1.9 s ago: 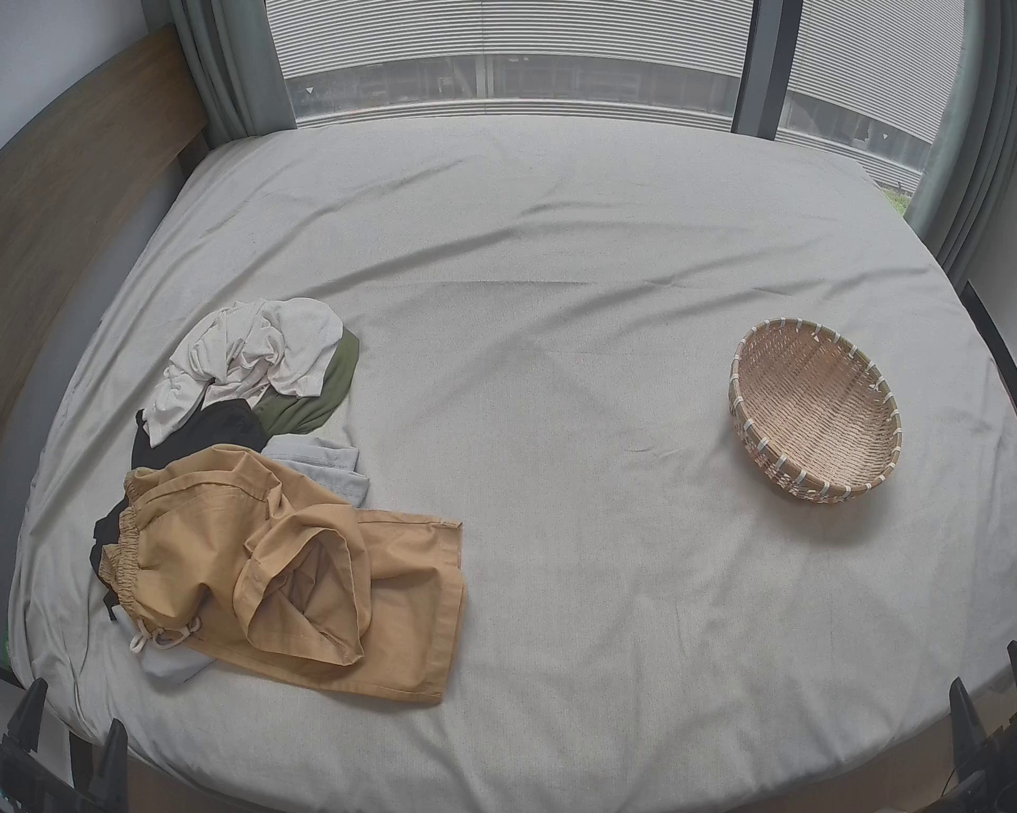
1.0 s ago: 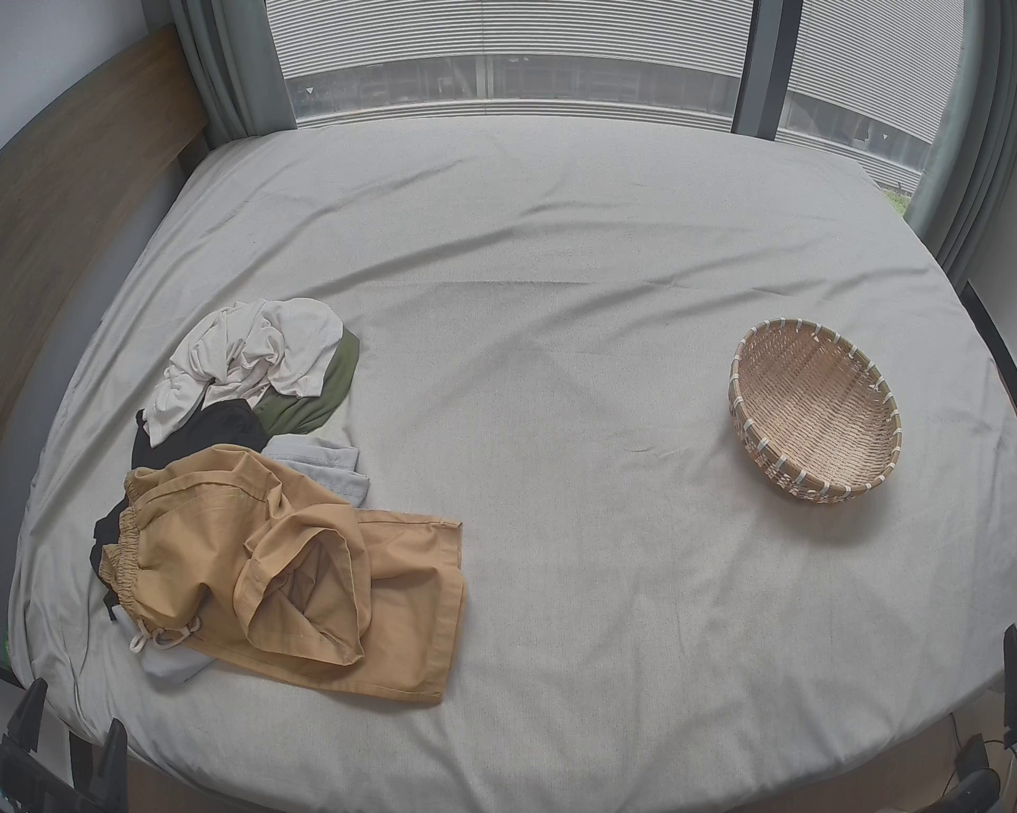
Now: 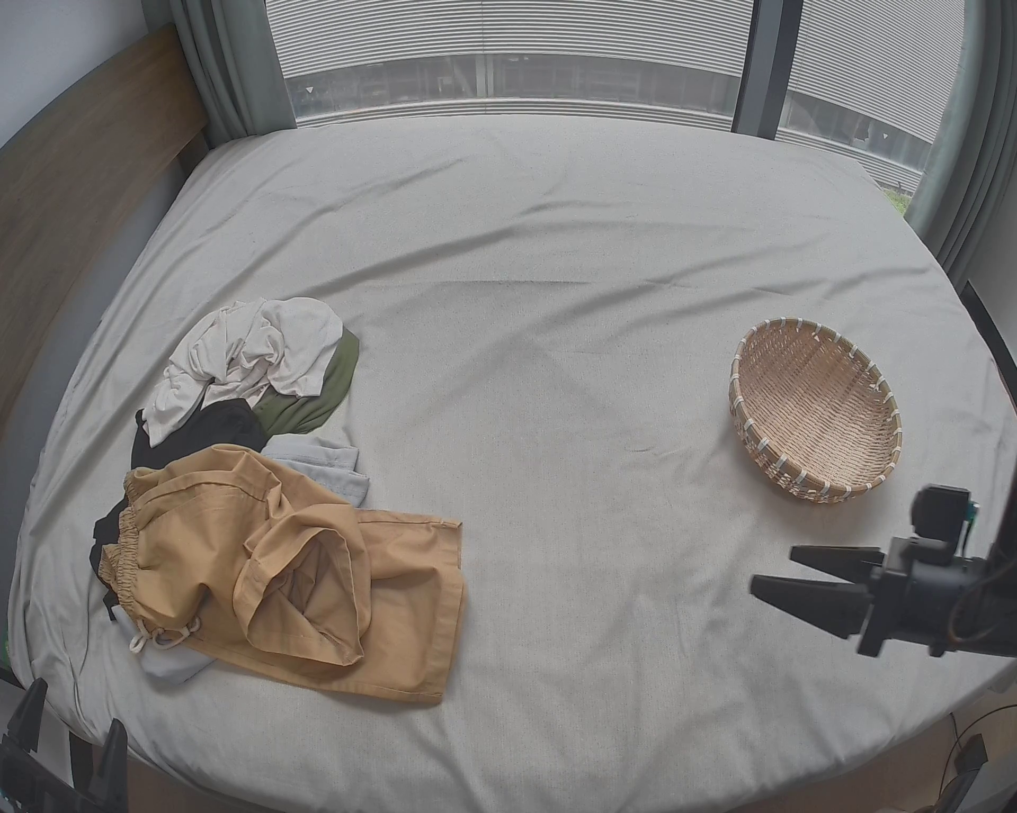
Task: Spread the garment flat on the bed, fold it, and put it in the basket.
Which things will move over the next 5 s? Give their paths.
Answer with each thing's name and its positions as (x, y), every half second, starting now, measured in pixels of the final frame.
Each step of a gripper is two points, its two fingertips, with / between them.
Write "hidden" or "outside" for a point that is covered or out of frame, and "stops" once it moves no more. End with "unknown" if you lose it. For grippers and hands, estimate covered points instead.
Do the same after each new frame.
tan drawstring shorts: (284, 576) (284, 576) (284, 576) (284, 576) (284, 576) (290, 578) (305, 581) (378, 594) (461, 605) (510, 613) (524, 616)
robot's right gripper: (743, 572)/(784, 543) (550, 610)/(616, 587) (467, 621)/(536, 607) (419, 625)/(485, 611) (395, 620)/(460, 609) (408, 616)/(412, 616) (471, 622)/(474, 621) (571, 615)/(574, 615) (663, 606)/(666, 606) (714, 610)/(717, 610) (727, 624)/(730, 624)

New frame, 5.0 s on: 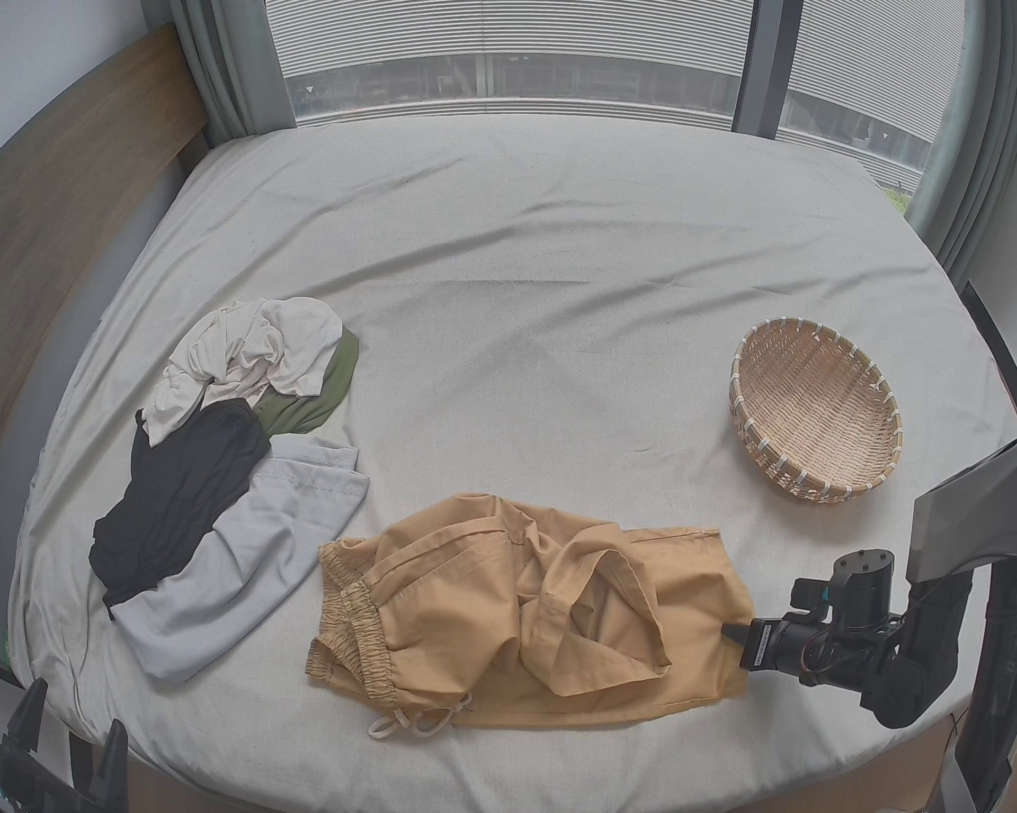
robot's right gripper: (727, 624)/(730, 624) (732, 615)/(735, 615) (710, 584)/(762, 586) (646, 557)/(693, 551) (529, 610)/(585, 599) (511, 600)/(563, 592) (583, 595)/(586, 594) (571, 587)/(601, 584) (520, 586)/(579, 579) (531, 581)/(584, 576) (566, 586)/(569, 586)

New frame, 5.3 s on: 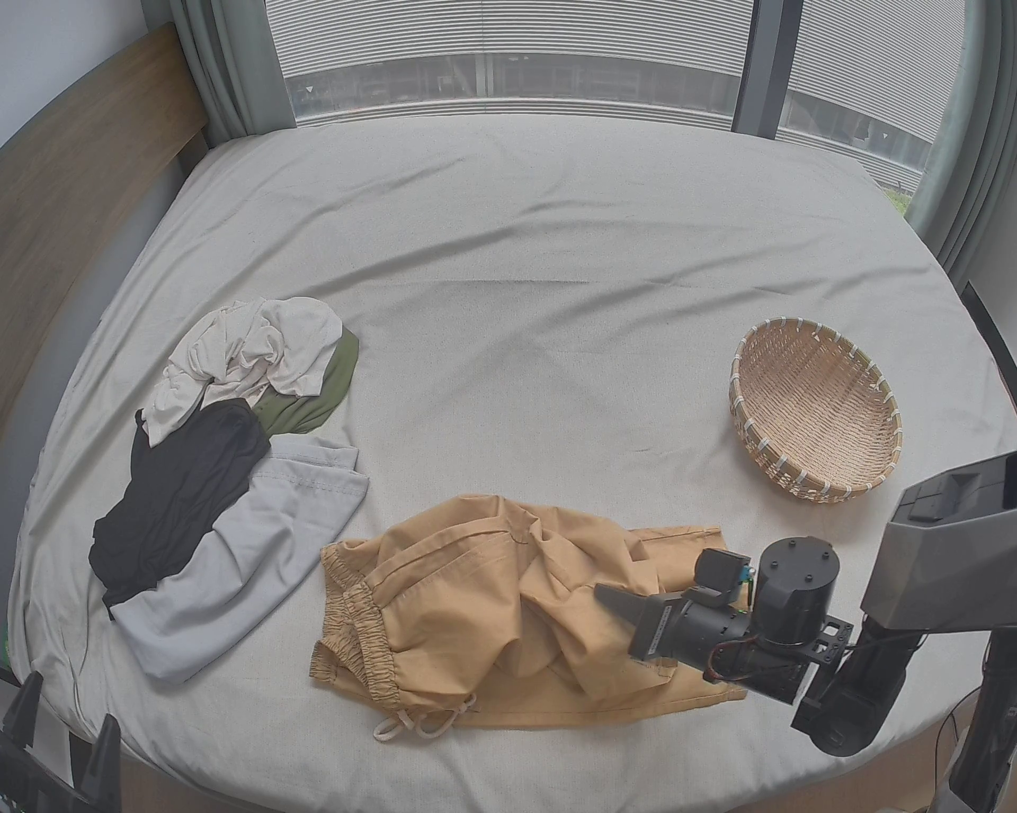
robot's left gripper: (33, 666)/(101, 710) (50, 599)/(73, 640) (179, 605)/(225, 605) (244, 608)/(298, 594) (295, 593)/(347, 582) (344, 629)/(396, 615) (367, 612)/(417, 596) (393, 586)/(436, 559) (414, 583)/(463, 562) (434, 573)/(444, 569) (407, 526)/(409, 524)
robot's right gripper: (605, 582)/(608, 582) (679, 583)/(682, 583) (701, 557)/(703, 558) (700, 528)/(701, 529) (702, 524)/(704, 525) (702, 518)/(704, 520) (702, 518)/(704, 519) (703, 520)/(705, 521) (701, 519)/(702, 520) (704, 519)/(706, 520) (711, 506)/(713, 507)

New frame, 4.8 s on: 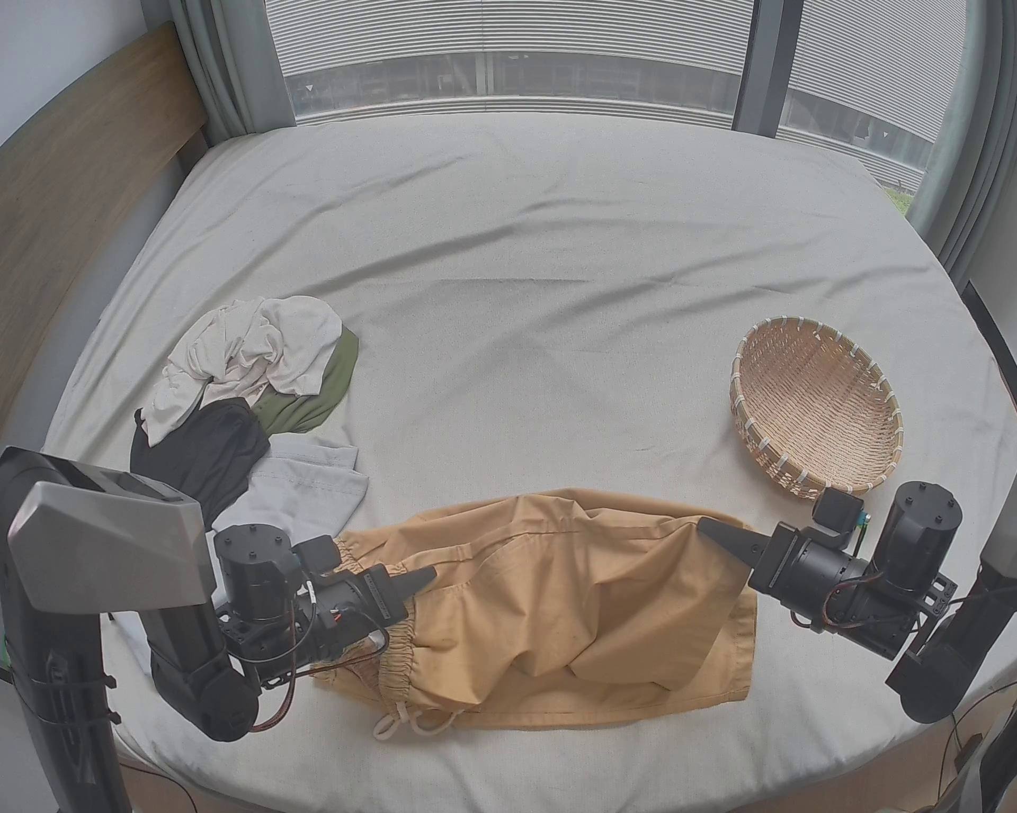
tan drawstring shorts: (536, 610) (534, 588) (532, 567) (530, 548) (529, 544) (529, 542) (528, 534) (528, 527) (531, 523) (534, 520) (526, 536)
robot's left gripper: (428, 567)/(430, 566) (375, 472)/(377, 470) (338, 431)/(340, 429) (288, 416)/(290, 414) (285, 413)/(287, 411) (278, 404)/(280, 402) (270, 406)/(272, 404) (292, 382)/(294, 379) (321, 369)/(323, 367) (341, 356)/(343, 354) (321, 378)/(355, 340)
robot's right gripper: (705, 516)/(707, 517) (733, 490)/(735, 491) (771, 423)/(772, 425) (768, 390)/(769, 392) (769, 380)/(770, 382) (767, 370)/(769, 371) (772, 355)/(773, 357) (751, 339)/(752, 341) (743, 327)/(744, 328) (719, 309)/(721, 311) (704, 292)/(726, 314)

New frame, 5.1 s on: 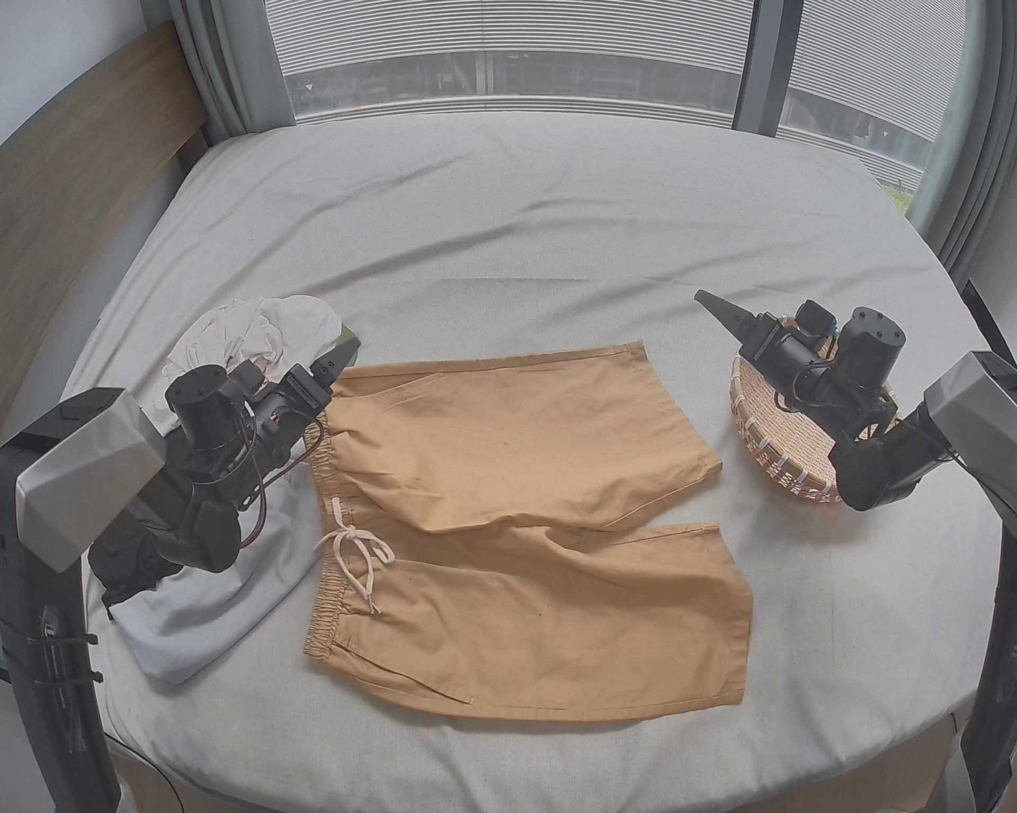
robot's left gripper: (317, 383)/(351, 344) (301, 435)/(343, 399) (284, 488)/(329, 456) (294, 516)/(339, 491) (294, 519)/(340, 493) (296, 535)/(342, 510) (299, 583)/(347, 563) (296, 639)/(347, 624) (312, 647)/(347, 637) (331, 637)/(334, 635) (326, 621)/(329, 619)
robot's right gripper: (702, 292)/(731, 320) (709, 387)/(743, 410) (703, 479)/(741, 491) (686, 518)/(727, 524) (700, 527)/(703, 527) (720, 485)/(723, 486) (706, 485)/(744, 492) (727, 507)/(768, 512) (732, 501)/(773, 507) (738, 552)/(780, 556) (716, 666)/(763, 658)

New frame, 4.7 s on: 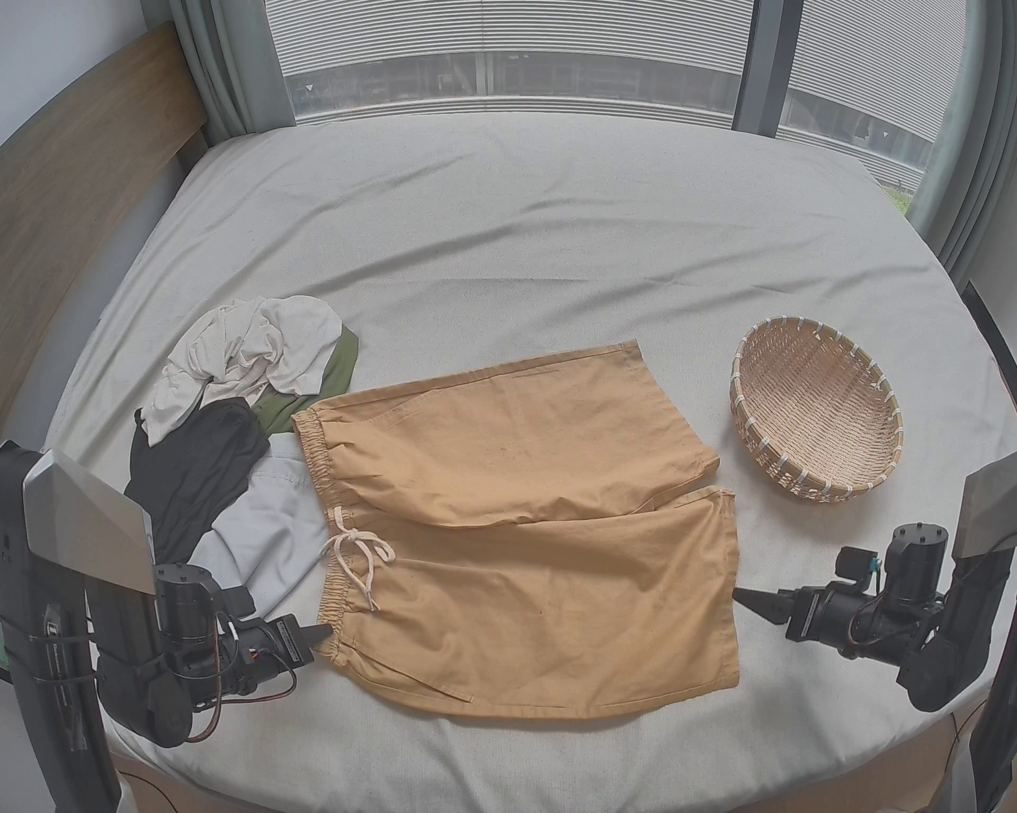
tan drawstring shorts: (521, 535) (521, 535) (521, 535) (521, 537) (521, 545) (521, 559) (519, 542) (516, 525) (517, 507) (518, 490) (517, 477)
robot's left gripper: (326, 627)/(329, 626) (326, 620)/(330, 619) (325, 623)/(329, 622) (321, 638)/(324, 636) (320, 668)/(323, 668) (307, 694)/(310, 693) (300, 713)/(303, 713) (289, 623)/(292, 623) (284, 595)/(287, 594) (296, 565)/(298, 562) (280, 527)/(281, 524)
robot's right gripper: (737, 595)/(781, 594) (703, 685)/(751, 674) (710, 681)/(721, 679) (727, 673)/(729, 672) (724, 688)/(727, 687) (731, 700)/(734, 699) (737, 714)/(740, 713) (744, 615)/(747, 614) (736, 469)/(739, 469) (732, 419)/(735, 420) (734, 368)/(736, 369)

